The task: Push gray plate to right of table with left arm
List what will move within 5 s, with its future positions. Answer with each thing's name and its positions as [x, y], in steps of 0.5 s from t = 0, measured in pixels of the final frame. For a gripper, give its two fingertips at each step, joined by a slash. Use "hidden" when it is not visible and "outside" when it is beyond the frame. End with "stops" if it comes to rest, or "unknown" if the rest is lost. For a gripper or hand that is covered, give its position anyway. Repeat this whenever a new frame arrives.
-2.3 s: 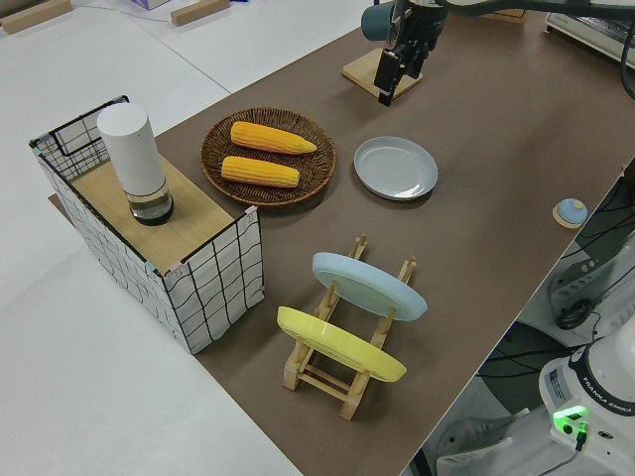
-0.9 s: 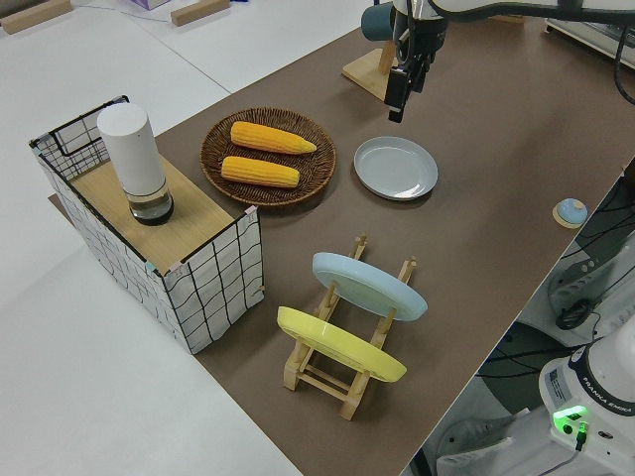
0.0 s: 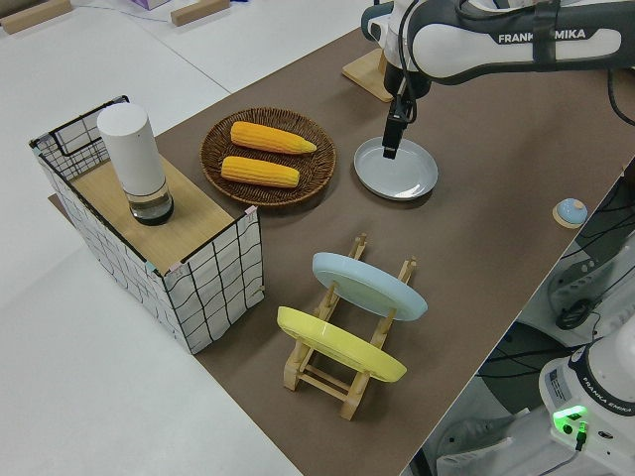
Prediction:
gray plate: [396, 168] [396, 168] [396, 168] [396, 168] [396, 168] [397, 169] [400, 175] [410, 167] [422, 157] [438, 145] [457, 133]
robot's left gripper: [398, 126]/[389, 156] [399, 160]/[391, 191] [398, 176]/[390, 208] [395, 187]/[387, 218] [395, 191]/[386, 222] [392, 199]/[387, 218] [390, 205]/[389, 207] [390, 204]/[390, 205] [413, 187]/[413, 188] [434, 176]/[433, 177] [455, 163]/[455, 164]

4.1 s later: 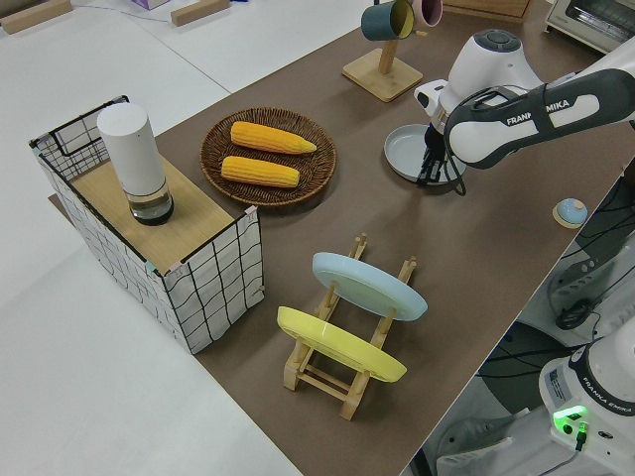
gray plate: [425, 155] [443, 142] [462, 129] [479, 117] [495, 106] [510, 95] [519, 89] [522, 88] stops
robot's left gripper: [419, 183]/[419, 184] [441, 172]/[441, 173] [461, 157]/[461, 158] [482, 143]/[482, 144] [503, 128]/[503, 129] [514, 118]/[514, 119] [523, 113]/[523, 114] [526, 111]/[526, 113] [524, 102]/[527, 121] [514, 81]/[519, 103] [489, 68]/[491, 87]

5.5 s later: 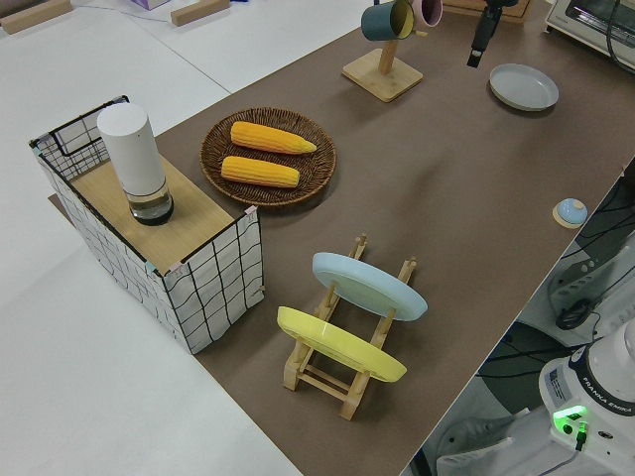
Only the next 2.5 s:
robot's left gripper: [478, 50]/[471, 67] [459, 41]/[446, 58] [430, 41]/[409, 60] [410, 66]/[382, 87] [416, 94]/[385, 117] [429, 97]/[400, 122]

